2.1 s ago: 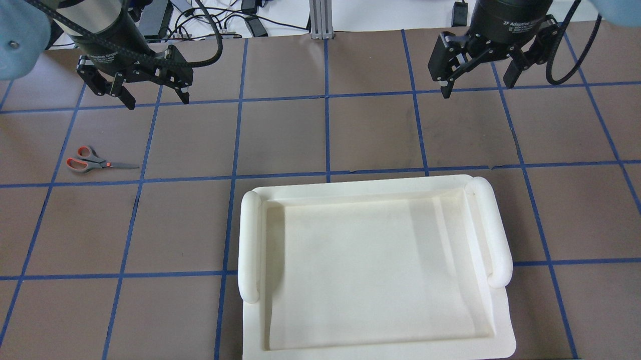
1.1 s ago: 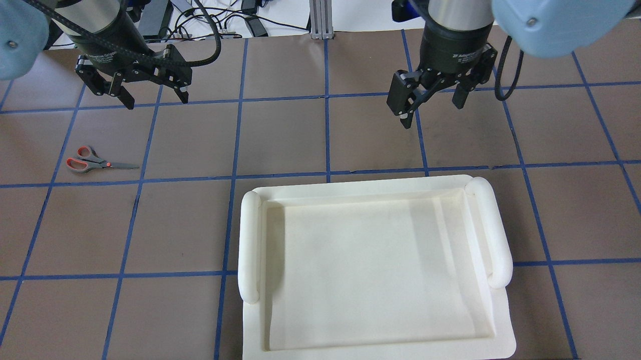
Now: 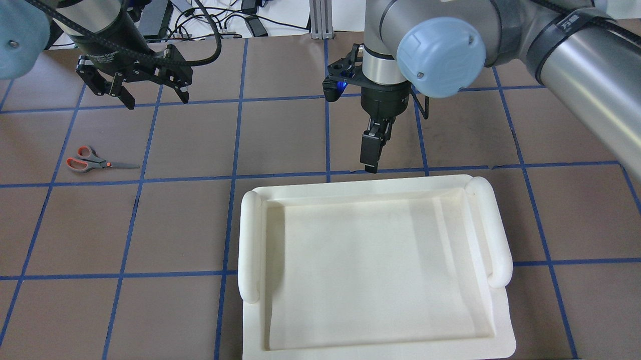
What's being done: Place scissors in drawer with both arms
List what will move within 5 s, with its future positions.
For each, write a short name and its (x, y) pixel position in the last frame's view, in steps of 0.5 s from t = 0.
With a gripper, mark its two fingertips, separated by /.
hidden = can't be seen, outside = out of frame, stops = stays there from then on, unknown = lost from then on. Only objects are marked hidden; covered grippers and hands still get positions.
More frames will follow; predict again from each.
robot's left gripper: (137, 106)/(186, 100) (138, 107)/(187, 101) (137, 106)/(187, 100) (134, 103)/(184, 96) (133, 102)/(183, 96) (130, 101)/(181, 95) (131, 101)/(181, 95) (119, 100)/(168, 97) (101, 105)/(139, 113) (82, 116)/(99, 138) (91, 126)/(86, 156)
robot's right gripper: (371, 171)/(384, 141) (361, 177)/(365, 146) (349, 179)/(348, 148) (350, 187)/(345, 156) (357, 192)/(352, 162) (361, 190)/(354, 161) (359, 190)/(352, 162) (359, 196)/(353, 168) (360, 199)/(353, 171) stops

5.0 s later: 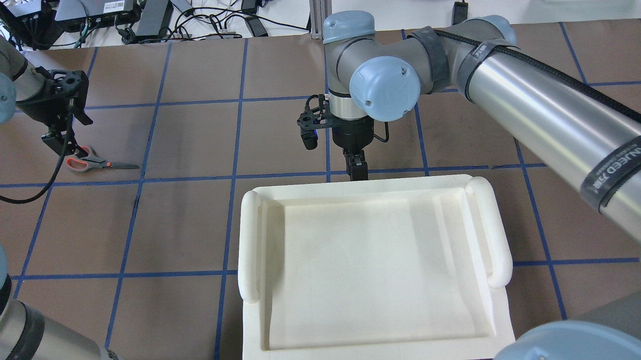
orange-and-grey scissors: (97, 162) (97, 162) (97, 162) (97, 162) (97, 162) (97, 162) (95, 162) (93, 163) (88, 161) (75, 147) (79, 124)
wooden drawer with white handle: hidden hidden hidden hidden (354, 233) (353, 229) (352, 224) (352, 218) (351, 213) (350, 206) (349, 199)
robot's left gripper: (91, 126)/(86, 156) (91, 137)/(76, 165) (98, 148)/(81, 175) (101, 152)/(85, 179) (100, 151)/(86, 179) (101, 151)/(89, 180) (101, 155)/(92, 176) (101, 158)/(94, 172) (95, 156)/(91, 167) (83, 144)/(78, 155) (80, 120)/(75, 132)
robot's right gripper: (359, 201)/(353, 174) (358, 205)/(353, 178) (356, 201)/(350, 173) (354, 197)/(348, 169) (352, 189)/(346, 160) (350, 182)/(344, 153) (348, 178)/(342, 149) (347, 168)/(340, 139) (348, 164)/(341, 135) (346, 157)/(338, 128) (345, 151)/(337, 122)

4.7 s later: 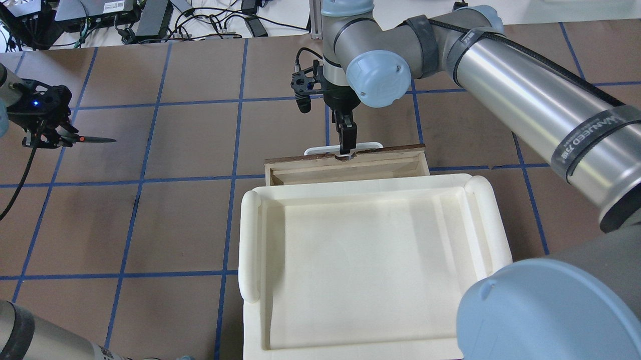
orange-and-grey scissors: (68, 138) (88, 113) (124, 101) (146, 107) (166, 115) (176, 118) (182, 119) (200, 123) (219, 127) (240, 130) (273, 132)
wooden drawer with white handle: (349, 202) (349, 198) (349, 191) (349, 187) (349, 184) (348, 180) stops
robot's left gripper: (77, 134)/(72, 146) (91, 108)/(87, 121) (133, 95)/(131, 108) (157, 102)/(155, 116) (175, 110)/(173, 124) (184, 113)/(182, 127) (189, 114)/(187, 128) (199, 116)/(198, 130) (219, 122)/(219, 136) (244, 125)/(246, 139) (275, 125)/(278, 138)
robot's right gripper: (345, 153)/(338, 125) (345, 149)/(338, 120) (345, 142)/(337, 113) (346, 135)/(339, 105) (346, 133)/(339, 103) (345, 129)/(337, 99) (343, 126)/(336, 96) (347, 124)/(340, 94) (354, 123)/(347, 93) (371, 112)/(364, 82) (424, 95)/(417, 61)

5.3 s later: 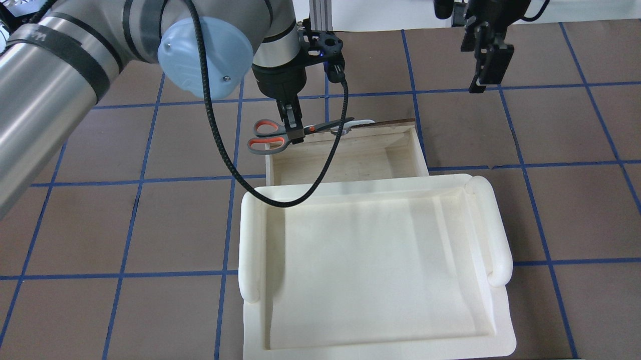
orange-and-grey scissors: (292, 134) (320, 145) (333, 162) (339, 170) (345, 177) (346, 182) stops
robot's left gripper: (294, 128)/(297, 141) (322, 141)/(325, 153) (332, 161)/(334, 173) (336, 168)/(339, 180) (343, 174)/(346, 186) (347, 181)/(350, 193) (346, 174)/(351, 195) (345, 161)/(351, 188) (323, 123)/(333, 154) (254, 82)/(278, 111) (184, 71)/(222, 92)
robot's right gripper: (471, 91)/(464, 53) (536, 92)/(532, 51) (523, 88)/(545, 53) (507, 79)/(554, 58) (490, 77)/(545, 66) (484, 77)/(541, 70) (483, 77)/(540, 69) (481, 78)/(538, 70) (476, 79)/(533, 71) stops

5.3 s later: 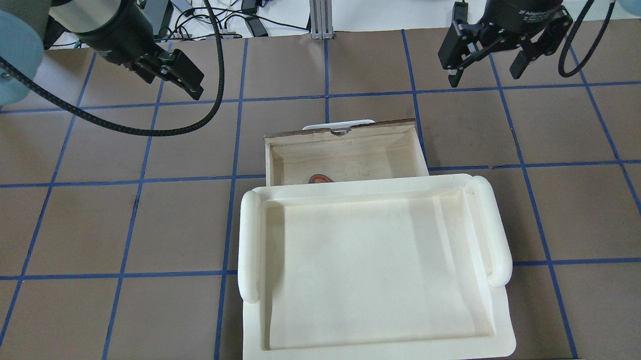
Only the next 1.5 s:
robot's left gripper: (156, 81)/(199, 95) (126, 100)/(176, 108) (118, 105)/(169, 108) (118, 113)/(171, 105)
robot's right gripper: (454, 82)/(512, 75) (432, 87)/(489, 79) (431, 88)/(487, 80) (430, 91)/(486, 84)

